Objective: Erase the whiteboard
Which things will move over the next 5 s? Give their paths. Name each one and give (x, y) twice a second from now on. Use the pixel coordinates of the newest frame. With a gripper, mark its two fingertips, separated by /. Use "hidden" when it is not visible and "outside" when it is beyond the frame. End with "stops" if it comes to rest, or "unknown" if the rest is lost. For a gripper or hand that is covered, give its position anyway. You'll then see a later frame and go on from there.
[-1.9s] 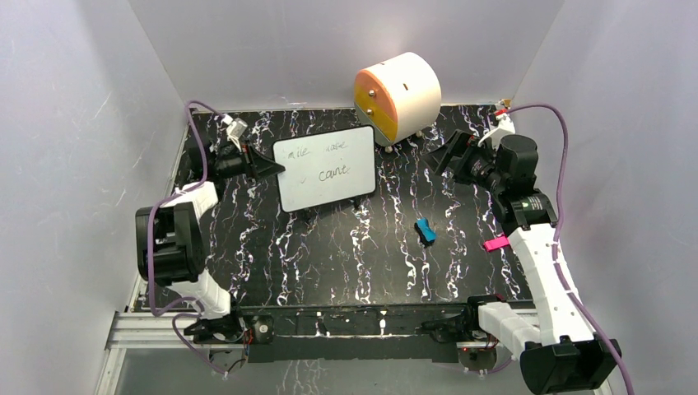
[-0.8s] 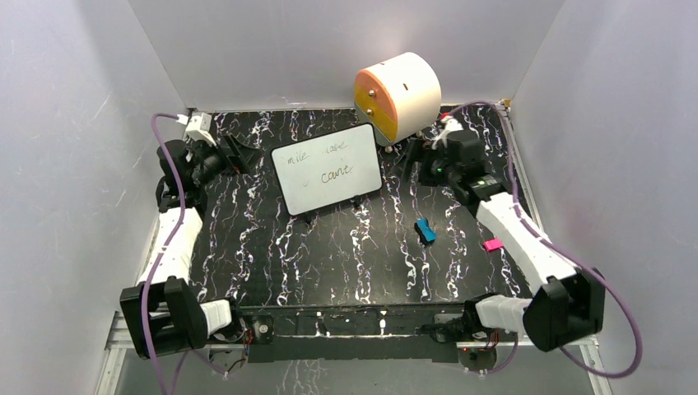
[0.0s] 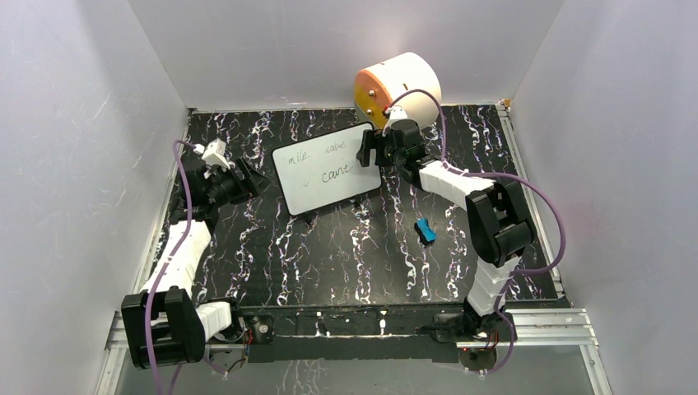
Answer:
blue eraser: (425, 231) (425, 231) (425, 231) (425, 231) (425, 231) (425, 231) (424, 231) (417, 222) stops
robot's left gripper: (257, 186)/(272, 181) (263, 186)/(275, 181) (263, 187)/(271, 184) (246, 182)/(262, 177) (250, 187)/(269, 182) (250, 185)/(269, 180) (251, 187)/(270, 182) (249, 178)/(269, 172) (264, 173)/(276, 171) (271, 177)/(277, 177) (272, 175)/(277, 176)
robot's right gripper: (357, 155)/(379, 152) (350, 161)/(367, 156) (352, 162)/(370, 157) (393, 172)/(418, 172) (418, 220)/(438, 221) (414, 231)/(432, 232) (417, 234)/(426, 234) (414, 222)/(420, 222) (404, 215)/(411, 214) (405, 225)/(419, 225) (406, 223)/(420, 223)

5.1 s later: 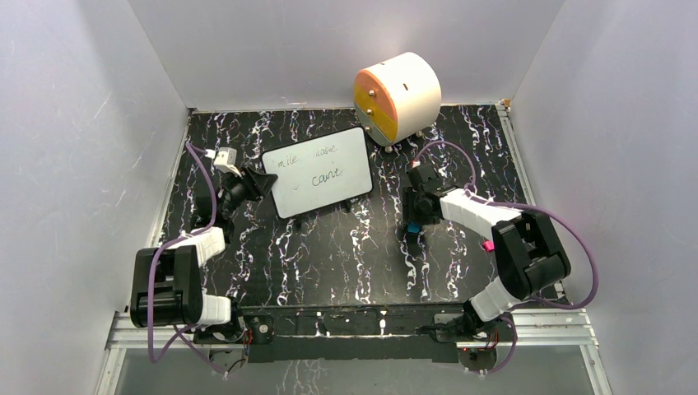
blue eraser: (413, 223) (413, 223) (400, 200) (349, 177) (310, 182) (302, 185) (301, 194) (305, 186) (299, 198) (294, 195) (289, 190)
robot's right gripper: (406, 223)/(419, 222) (409, 222)/(415, 222) (394, 200)/(399, 199) (349, 176)/(353, 174) (308, 187)/(312, 184) (301, 185)/(305, 181) (302, 191)/(305, 187) (308, 184)/(311, 180) (298, 201)/(301, 197) (295, 192)/(298, 188) (288, 189)/(291, 185)

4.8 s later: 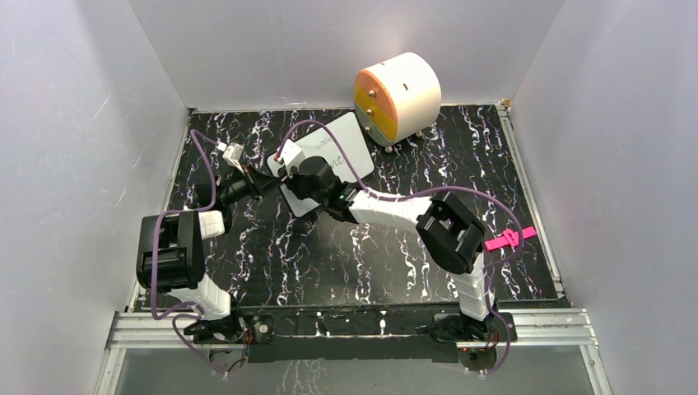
blue eraser: (287, 180) (293, 204) (300, 204) (299, 200) (297, 205) (307, 184) (302, 170) (310, 167) (313, 159) stops
robot's right gripper: (287, 181)/(291, 177) (291, 207)/(294, 204) (301, 223)/(305, 220) (305, 202)/(308, 199) (296, 211)/(299, 208) (306, 192)/(310, 190) (303, 170)/(307, 168) (302, 179)/(306, 176) (312, 157)/(317, 154) (316, 159)/(320, 157) (318, 169)/(322, 167)

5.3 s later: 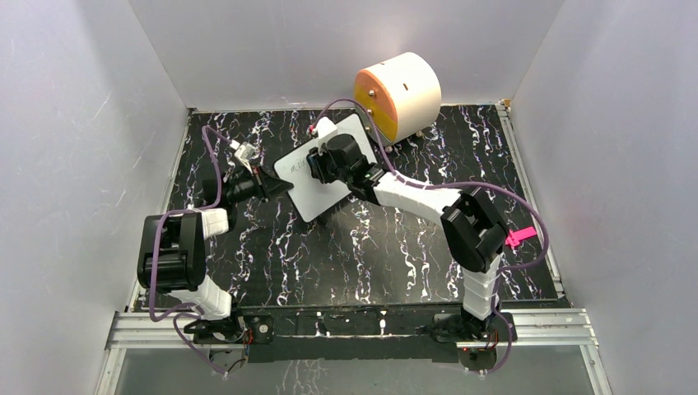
blue eraser: (314, 166) (292, 180) (299, 168) (304, 163) (292, 168) (300, 162) (312, 157) (308, 177) (313, 190) (325, 158) (338, 150)
robot's left gripper: (294, 185)/(294, 185) (295, 186)/(295, 186) (295, 185)/(295, 185) (296, 186)/(296, 186) (296, 186)/(296, 186) (296, 185)/(296, 185) (297, 185)/(297, 186) (297, 186)/(297, 186) (298, 185)/(298, 186) (288, 166)/(298, 173) (284, 145)/(294, 146)
robot's right gripper: (313, 168)/(317, 165) (292, 183)/(295, 179) (299, 174)/(303, 171) (308, 162)/(312, 159) (291, 177)/(295, 174) (301, 166)/(304, 164) (315, 155)/(319, 153) (303, 178)/(306, 175) (315, 205)/(317, 201) (328, 158)/(332, 155) (337, 153)/(341, 151)

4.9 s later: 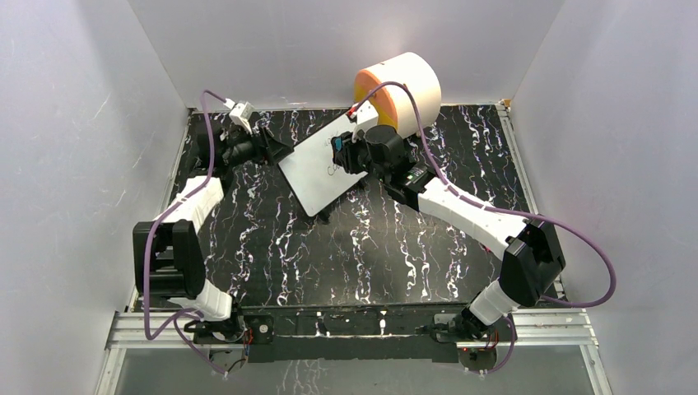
black-framed whiteboard: (327, 161) (327, 161) (326, 164) (329, 174) stops
blue eraser: (338, 150) (338, 150) (341, 149) (342, 155) (335, 175) (317, 175) (334, 154) (338, 149) (326, 158) (344, 145) (339, 148)
robot's left gripper: (283, 145)/(293, 148) (290, 146)/(296, 146) (299, 156)/(299, 156) (301, 167)/(301, 167) stops
robot's right gripper: (337, 153)/(341, 151) (337, 153)/(341, 151) (339, 152)/(343, 150) (344, 158)/(348, 156) (334, 180)/(338, 178) (314, 178)/(318, 175) (336, 154)/(340, 152) (336, 152)/(340, 150) (324, 160)/(328, 158) (343, 147)/(347, 145) (347, 144)/(350, 142)

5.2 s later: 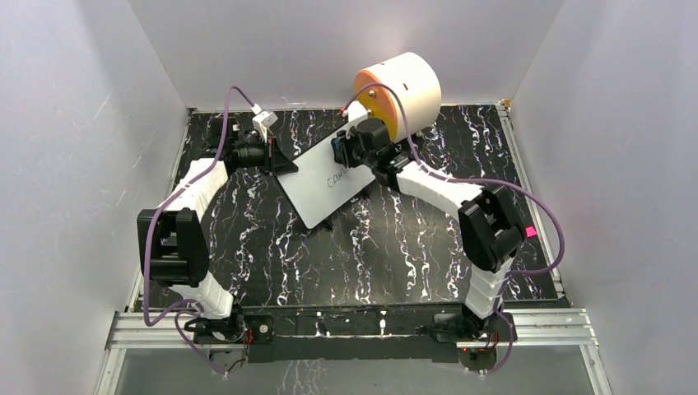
blue eraser: (338, 150) (329, 159) (345, 144) (328, 153) (309, 175) (310, 188) (307, 183) (321, 185) (345, 196) (344, 187) (337, 172)
robot's right gripper: (335, 153)/(339, 151) (331, 160)/(335, 158) (353, 138)/(357, 137) (323, 154)/(327, 152) (307, 171)/(310, 169) (309, 204)/(313, 202) (308, 184)/(312, 181) (319, 189)/(322, 187) (341, 193)/(344, 191) (350, 189)/(353, 187) (338, 175)/(342, 173)

